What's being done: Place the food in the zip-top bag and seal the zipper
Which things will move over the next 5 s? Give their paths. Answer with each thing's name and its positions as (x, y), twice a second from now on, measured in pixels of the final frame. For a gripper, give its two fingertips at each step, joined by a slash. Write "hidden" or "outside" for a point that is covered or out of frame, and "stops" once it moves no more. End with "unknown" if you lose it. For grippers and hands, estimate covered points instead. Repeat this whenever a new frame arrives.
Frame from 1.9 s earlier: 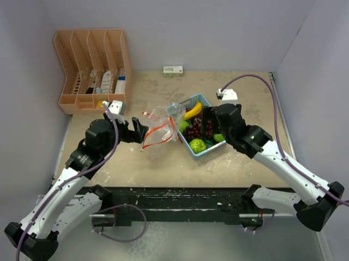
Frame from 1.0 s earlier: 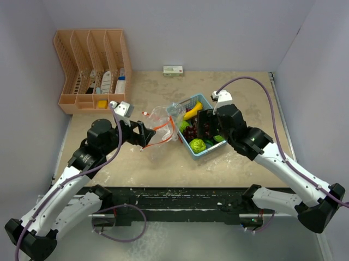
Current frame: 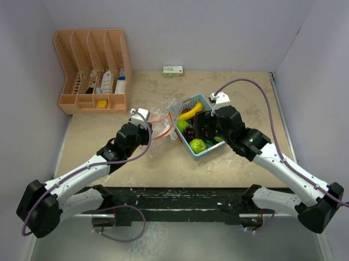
clear zip-top bag with orange zipper: (164, 120) (163, 121) (161, 118) (160, 118) (159, 120) (158, 121) (155, 118) (153, 123) (150, 125) (149, 117) (154, 120)
robot's left gripper: (144, 128)/(152, 130) (144, 126)/(144, 126) (142, 122)/(142, 122) (143, 120)/(143, 120) (137, 133)/(137, 133) (143, 135)/(143, 135) (152, 133)/(152, 133) (146, 135)/(146, 135) (140, 129)/(140, 129) (140, 124)/(140, 124) (144, 127)/(144, 127)
robot's right gripper: (194, 126)/(214, 121) (193, 127)/(212, 122) (170, 126)/(185, 121) (162, 129)/(177, 126) (174, 111)/(193, 111) (155, 117)/(172, 109) (157, 113)/(174, 109) (149, 100)/(168, 96) (172, 131)/(191, 124) (197, 125)/(217, 127) (197, 124)/(216, 126)

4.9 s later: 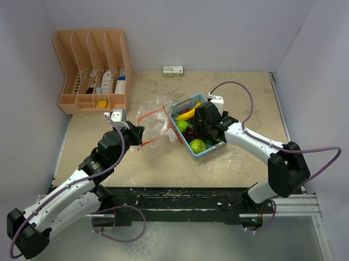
clear zip-top bag with orange zipper: (154, 120) (156, 121) (156, 124) (157, 126) (157, 128) (157, 130) (156, 132) (154, 134) (152, 137) (150, 140) (150, 139)
clear zip-top bag with orange zipper: (161, 134) (161, 134) (161, 134) (161, 134) (161, 134) (161, 134) (157, 139) (153, 143) (150, 145) (147, 147) (147, 147)
bunch of dark red grapes: hidden (203, 121) (197, 120) (188, 120) (176, 117) (164, 128) (158, 136) (158, 138) (156, 141) (151, 145) (153, 144)
bunch of dark red grapes: (198, 130) (197, 131) (198, 130) (201, 128) (203, 127) (205, 125) stops
robot's left gripper: (143, 126)/(143, 126) (144, 128)/(144, 128) (146, 129)/(146, 129) (147, 131)/(147, 131) (148, 132)/(148, 132) (149, 131)/(149, 131) (151, 131)/(151, 131) (155, 131)/(155, 131) (156, 129)/(156, 129) (145, 139)/(145, 139) (143, 141)/(143, 141)
robot's right gripper: (198, 125)/(216, 127) (196, 124)/(209, 126) (209, 118)/(211, 118) (193, 110)/(196, 109) (180, 97)/(182, 97) (162, 110)/(164, 110) (164, 121)/(166, 121) (167, 111)/(170, 112) (155, 123)/(158, 123) (145, 136)/(158, 131) (149, 135)/(162, 130)

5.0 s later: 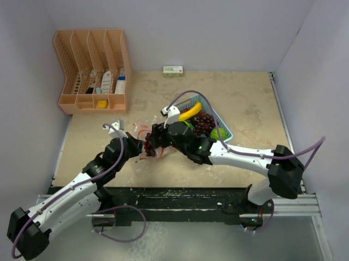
clear zip-top bag with orange zipper: (147, 147) (147, 147) (147, 147) (147, 147) (147, 148) (146, 149) (145, 149) (143, 149) (142, 149) (141, 149) (139, 150)
bunch of dark red grapes: (153, 144) (154, 143) (155, 143) (155, 144) (154, 144) (155, 144) (156, 142) stops
robot's left gripper: (143, 141)/(143, 141) (141, 141)/(141, 141) (141, 141)/(141, 141) (141, 141)/(141, 141) (141, 141)/(141, 141) (140, 141)/(140, 141) (139, 127)/(139, 127) (152, 135)/(152, 135) (152, 136)/(152, 136) (150, 137)/(150, 137) (148, 138)/(148, 138)
robot's right gripper: (149, 136)/(162, 131) (163, 152)/(172, 150) (163, 155)/(170, 156) (156, 155)/(163, 156) (154, 156)/(157, 157) (164, 140)/(164, 140) (167, 125)/(167, 125) (171, 139)/(180, 134) (163, 138)/(176, 132) (156, 142)/(170, 132) (161, 141)/(164, 139)

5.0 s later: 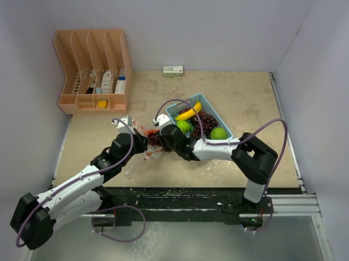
clear zip-top bag with orange zipper: (152, 142) (150, 139) (146, 139) (150, 137) (150, 141) (152, 142) (152, 143) (151, 142) (150, 139) (152, 135) (154, 138)
clear zip-top bag with orange zipper: (139, 150) (137, 150) (128, 152) (129, 152) (130, 152) (130, 152) (125, 151) (121, 151) (118, 150) (116, 150) (115, 150)
bunch of dark red grapes: (158, 140) (156, 139) (155, 138) (160, 138) (164, 154) (163, 152) (163, 149) (159, 146) (158, 141) hidden (165, 142)
robot's left gripper: (148, 138)/(148, 138) (148, 140)/(148, 140) (150, 142)/(150, 142) (153, 140)/(153, 140) (153, 135)/(153, 135) (154, 138)/(154, 138) (153, 145)/(153, 145) (152, 147)/(152, 147) (157, 148)/(157, 148) (160, 144)/(160, 144) (158, 152)/(158, 152)
robot's right gripper: (162, 141)/(164, 139) (151, 138)/(151, 138) (147, 137)/(147, 137) (151, 128)/(159, 126) (170, 139)/(184, 135) (167, 154)/(179, 146) (162, 158)/(170, 151) (159, 145)/(160, 144) (151, 146)/(152, 146) (169, 132)/(171, 132) (165, 134)/(183, 131)

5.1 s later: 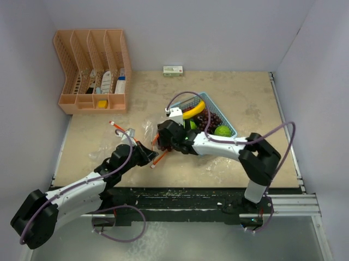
bunch of dark red grapes: (208, 122) (208, 122) (208, 122) (208, 123) (208, 124) (210, 122) (193, 131) (178, 147) (172, 152) (169, 149) (165, 147)
robot's left gripper: (158, 153)/(158, 153) (156, 150)/(156, 150) (154, 151)/(154, 151) (156, 150)/(156, 150) (156, 149)/(156, 149) (156, 150)/(156, 150) (156, 149)/(156, 149) (155, 147)/(155, 147) (156, 146)/(156, 146) (163, 147)/(163, 147) (162, 148)/(162, 148)
robot's right gripper: (165, 137)/(183, 133) (165, 142)/(179, 138) (177, 124)/(193, 123) (200, 117)/(217, 120) (207, 120)/(217, 122) (216, 115)/(217, 115) (194, 126)/(194, 126) (176, 143)/(176, 143) (169, 149)/(170, 148) (160, 142)/(160, 141) (151, 139)/(158, 137)

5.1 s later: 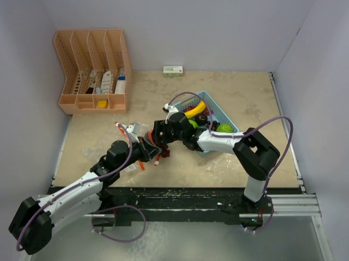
clear zip-top bag with orange zipper: (151, 142) (145, 144) (143, 144) (140, 145) (149, 142) (167, 137) (169, 142) (168, 142) (167, 141) (166, 142) (163, 142)
clear zip-top bag with orange zipper: (113, 152) (110, 153) (109, 153) (107, 154) (104, 155) (102, 155) stops
bunch of dark red grapes: (159, 144) (156, 145) (155, 145) (152, 145) (159, 140) (175, 135) (172, 139) (171, 140) (170, 140) (168, 139) (164, 139)
bunch of dark red grapes: (164, 147) (160, 150) (159, 151) (157, 151) (166, 147) (182, 141) (178, 148) (175, 148) (174, 148) (172, 149) (170, 150)
robot's left gripper: (161, 149)/(161, 149) (154, 154)/(154, 154) (150, 156)/(150, 156) (150, 157)/(150, 157) (155, 143)/(155, 143) (175, 124)/(175, 124) (167, 144)/(167, 144) (164, 146)/(164, 146) (162, 146)/(162, 146) (161, 148)/(161, 148) (160, 148)/(160, 148)
robot's right gripper: (149, 139)/(161, 136) (157, 138)/(171, 135) (160, 144)/(173, 141) (156, 144)/(156, 144) (150, 141)/(150, 141) (175, 126)/(176, 126) (174, 136)/(174, 136) (165, 144)/(173, 140) (176, 143)/(183, 140) (181, 143)/(185, 142) (175, 143)/(188, 139)

